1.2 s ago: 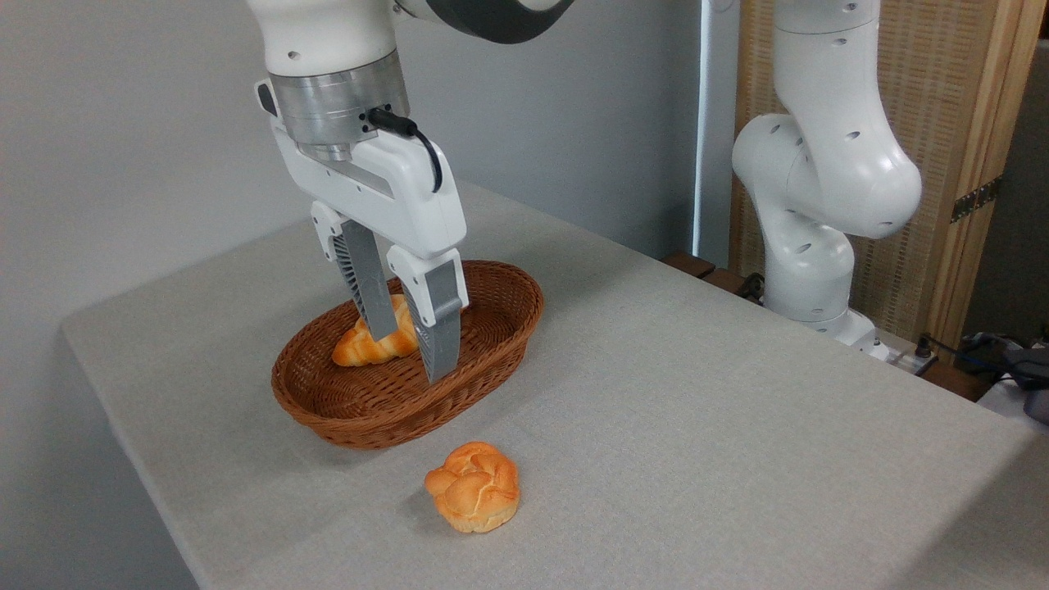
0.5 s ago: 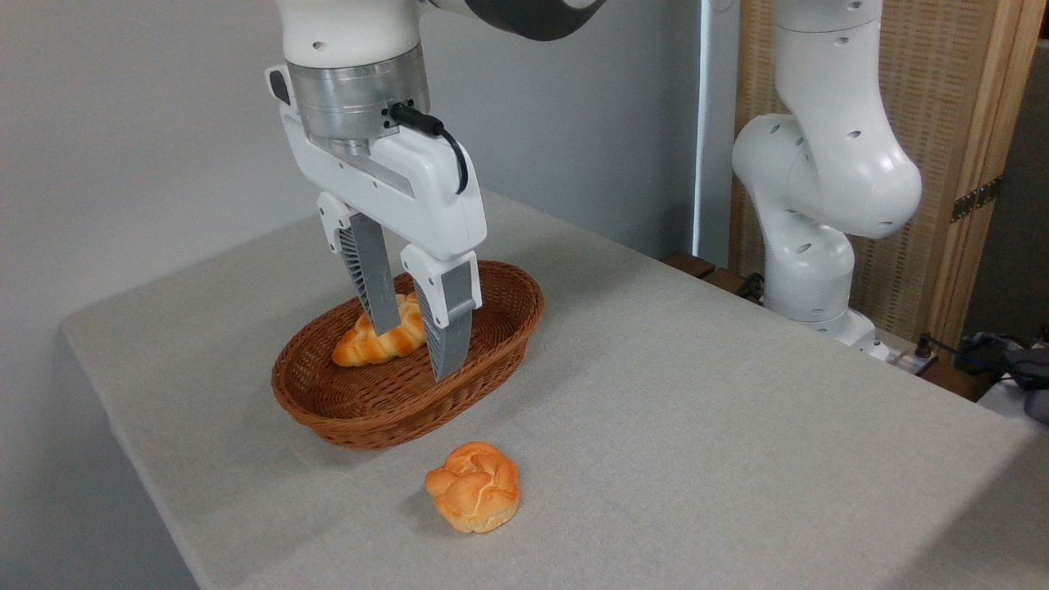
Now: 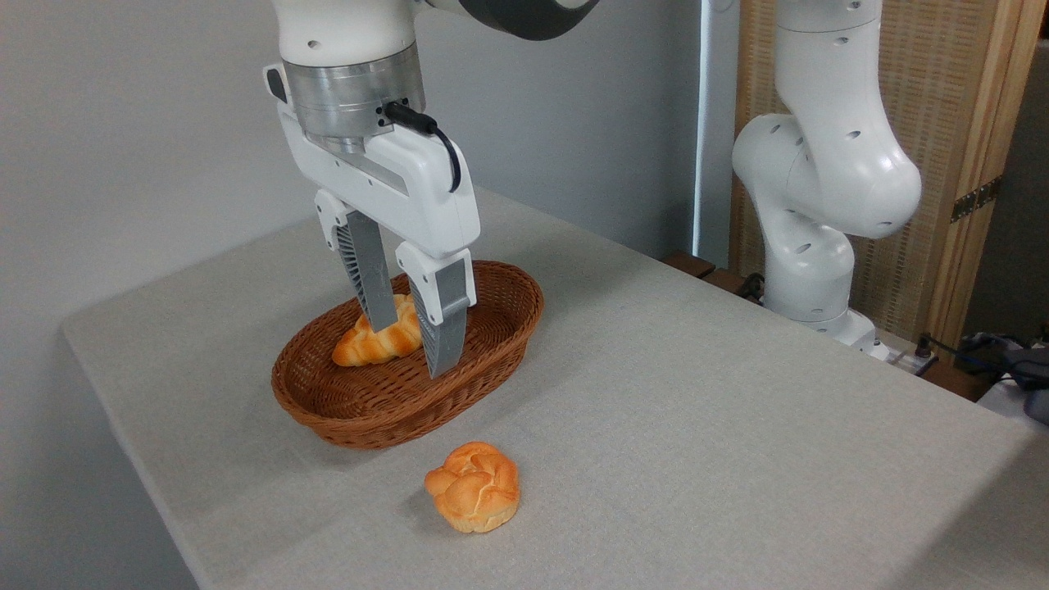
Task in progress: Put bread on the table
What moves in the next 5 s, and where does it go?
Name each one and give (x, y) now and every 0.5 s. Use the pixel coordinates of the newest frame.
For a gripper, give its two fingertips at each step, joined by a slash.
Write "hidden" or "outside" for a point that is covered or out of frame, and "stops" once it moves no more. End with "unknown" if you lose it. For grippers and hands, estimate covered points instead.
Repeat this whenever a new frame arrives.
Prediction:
robot gripper: (382, 329)/(436, 377) (384, 322)/(423, 359) (386, 316)/(411, 340) (389, 312)/(407, 330) (395, 316)/(413, 334) (399, 323)/(415, 341) (400, 326)/(416, 345) (402, 329)/(416, 349) (398, 327)/(410, 344) (395, 325)/(405, 339) (393, 318)/(402, 329)

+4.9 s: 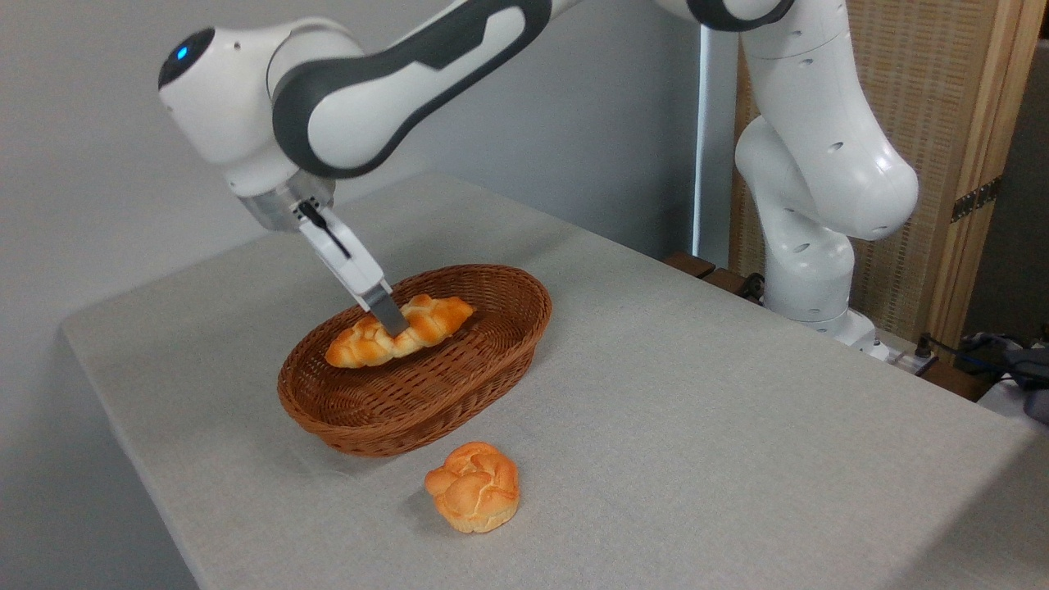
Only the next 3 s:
long braided bread: (400, 331) (442, 338) (508, 365) (538, 395) (669, 474) (670, 484) (672, 495)
robot gripper: (392, 323)/(400, 334) (434, 326)/(447, 337) (500, 347)/(520, 361) (523, 372)/(559, 392) (503, 370)/(582, 402) (437, 356)/(502, 397) (370, 341)/(421, 392)

